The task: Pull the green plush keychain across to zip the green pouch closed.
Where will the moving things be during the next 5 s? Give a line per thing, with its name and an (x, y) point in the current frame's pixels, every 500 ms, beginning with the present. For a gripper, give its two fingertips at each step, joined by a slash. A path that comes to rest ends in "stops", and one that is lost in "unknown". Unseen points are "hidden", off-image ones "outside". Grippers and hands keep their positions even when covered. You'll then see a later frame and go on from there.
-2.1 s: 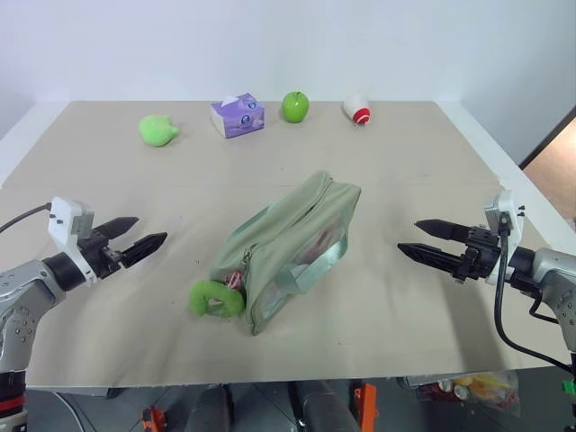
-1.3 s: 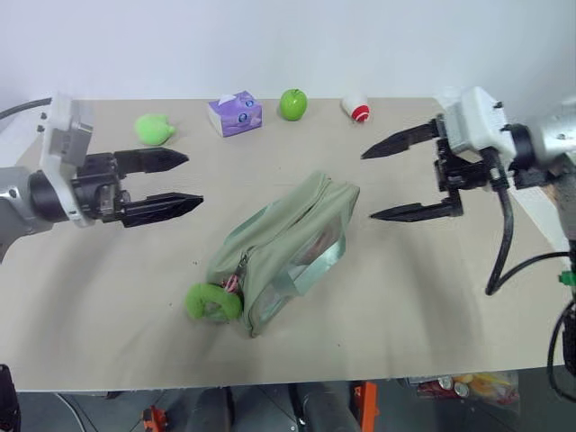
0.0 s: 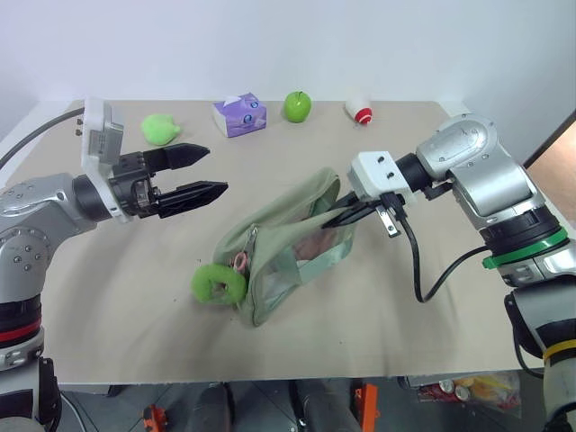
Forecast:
green zippered pouch: (284, 245) (322, 183) (308, 195) (303, 198) stops
green plush ring keychain: (220, 283) (247, 158) (224, 176) (220, 178) (222, 177) (222, 177) (222, 177) (222, 177) (221, 178) (222, 179) (212, 162)
left gripper: (211, 150)/(229, 185) (198, 143)/(218, 175) (193, 141)/(213, 172) (192, 142)/(212, 172) (168, 152)/(189, 168) (171, 171)/(192, 184) (175, 175)/(195, 186) (190, 178)/(210, 183) (205, 184)/(224, 185) (216, 190)/(226, 192) (205, 167)/(209, 170)
right gripper: (322, 215)/(321, 227) (347, 161)/(337, 178) (333, 183)/(320, 201) (308, 175)/(306, 203) (358, 136)/(361, 166) (384, 180)/(380, 206) (375, 184)/(364, 208) (371, 191)/(362, 203) stops

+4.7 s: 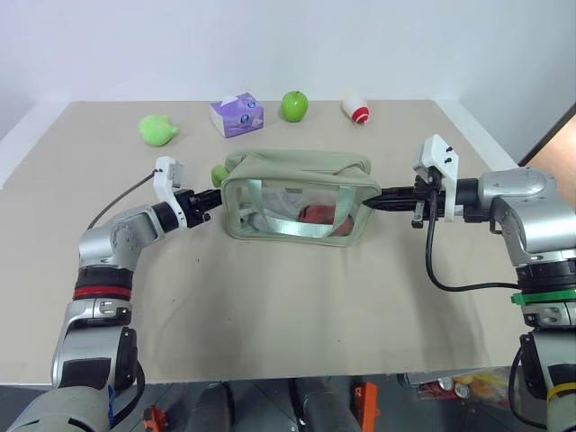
green plush ring keychain: (222, 179) (205, 150) (215, 172) (218, 181) (217, 184) (217, 178) (218, 175) (218, 177) (213, 172) (232, 150) (269, 118)
left gripper: (220, 192)/(226, 195) (195, 150)/(198, 154) (231, 65)/(239, 69) (226, 79)/(242, 85) (194, 157)/(219, 168) (193, 181)/(216, 188) (204, 181)/(223, 184) (211, 182)/(221, 186) (209, 174)/(213, 177) (227, 146)/(231, 150) (263, 107)/(266, 112)

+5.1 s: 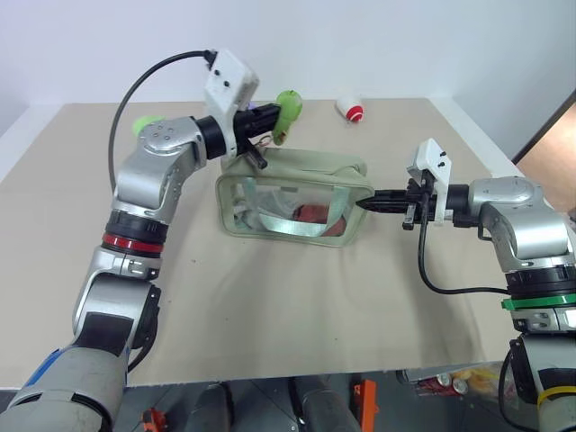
green plush ring keychain: (285, 121) (289, 148) (290, 165) (290, 165) (290, 165) (290, 165) (289, 167) stops
left gripper: (278, 106)/(281, 111) (265, 92)/(281, 119) (192, 50)/(224, 86) (197, 178)/(215, 208) (219, 175)/(236, 197) (223, 181)/(232, 187) (223, 185)/(231, 190) (225, 188)/(233, 192) stops
right gripper: (364, 194)/(356, 203) (363, 196)/(355, 205) (362, 196)/(354, 205) (361, 197)/(353, 206) (362, 198)/(354, 207) (363, 199)/(354, 208) (364, 192)/(353, 206) (398, 89)/(390, 123) (341, 119)/(340, 162) (290, 153)/(295, 198) (278, 154)/(284, 197)

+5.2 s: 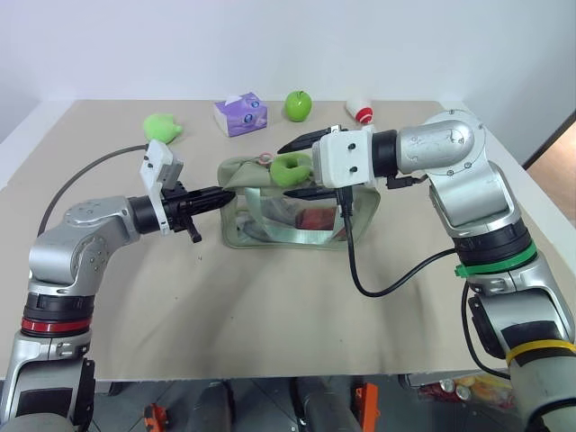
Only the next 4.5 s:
green plush ring keychain: (292, 170) (291, 166) (305, 154) (347, 136) (398, 159) (397, 221) (377, 235) (390, 233) (386, 234) (373, 239)
left gripper: (229, 190)/(236, 194) (229, 190)/(236, 194) (230, 190)/(238, 194) (231, 190)/(238, 195) (230, 192)/(237, 196) (230, 194)/(238, 198) (230, 195)/(237, 200) (227, 198)/(235, 202) (212, 198)/(227, 210) (198, 198)/(220, 217)
right gripper: (277, 151)/(283, 193) (282, 165)/(285, 182) (304, 150)/(306, 162) (351, 126)/(352, 137) (400, 153)/(400, 161) (395, 223)/(394, 229) (375, 237)/(374, 243) (390, 231)/(386, 242) (413, 209)/(402, 228) (423, 193)/(409, 218)

